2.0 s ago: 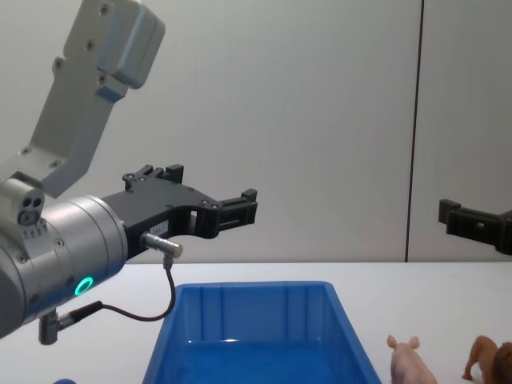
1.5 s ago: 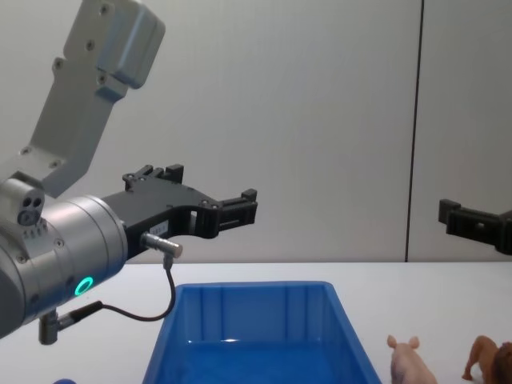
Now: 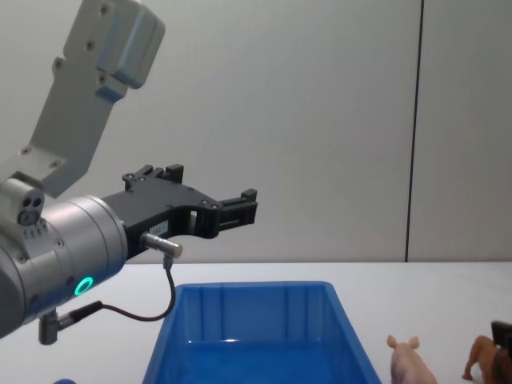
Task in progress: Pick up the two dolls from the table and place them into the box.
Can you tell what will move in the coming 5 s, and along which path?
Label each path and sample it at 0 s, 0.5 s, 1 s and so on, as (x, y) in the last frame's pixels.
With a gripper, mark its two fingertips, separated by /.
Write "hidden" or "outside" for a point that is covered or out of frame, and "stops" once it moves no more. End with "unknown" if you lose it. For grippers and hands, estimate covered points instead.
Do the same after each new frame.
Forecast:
brown toy lion: (495, 364) (494, 362) (492, 360) (489, 345) (475, 279) (394, 263) (315, 281) (239, 352) (224, 366) stops
robot's right gripper: (495, 335)/outside (490, 375)/outside outside (487, 366)/outside (462, 287)/(487, 277) (389, 246)/(412, 237) (311, 265)/(345, 253) (310, 271)/(362, 253) (359, 287)/(413, 270) (387, 336)/(443, 316) (394, 370)/(450, 348)

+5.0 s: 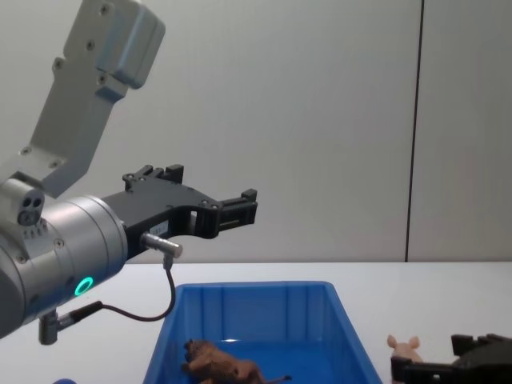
pink toy pig: (410, 368) (407, 368) (405, 354) (397, 325) (358, 311) (322, 306) (298, 331) (274, 355) (255, 375) stops
robot's left gripper: (180, 175)/(248, 200) (180, 176)/(248, 200) (180, 175)/(248, 200) (180, 176)/(248, 200) (180, 175)/(248, 200) (180, 175)/(248, 200) (180, 175)/(248, 200) (180, 175)/(248, 200) (164, 183)/(233, 210) (106, 231)/(178, 260) (57, 296)/(133, 324)
robot's right gripper: (394, 370)/(450, 348) outside/(432, 368) outside/(413, 380) (395, 329)/(418, 324) (364, 254)/(386, 250) (301, 256)/(333, 251) (299, 264)/(354, 254) (368, 272)/(421, 260) (399, 278)/(452, 264) (408, 280)/(460, 265) (410, 280)/(463, 266)

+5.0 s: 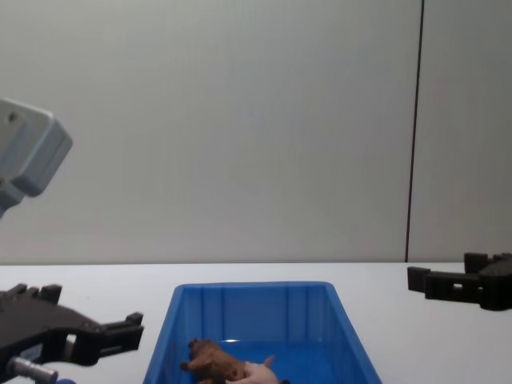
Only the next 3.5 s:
blue toy figure: (65, 382) hidden (65, 382) (61, 382) (67, 361) (108, 337) (173, 351) (212, 360)
robot's left gripper: (57, 296)/(133, 324) (33, 339)/(110, 367) (28, 373)/outside outside outside (101, 292)/(129, 303) (187, 227)/(235, 247) (218, 184)/(286, 212)

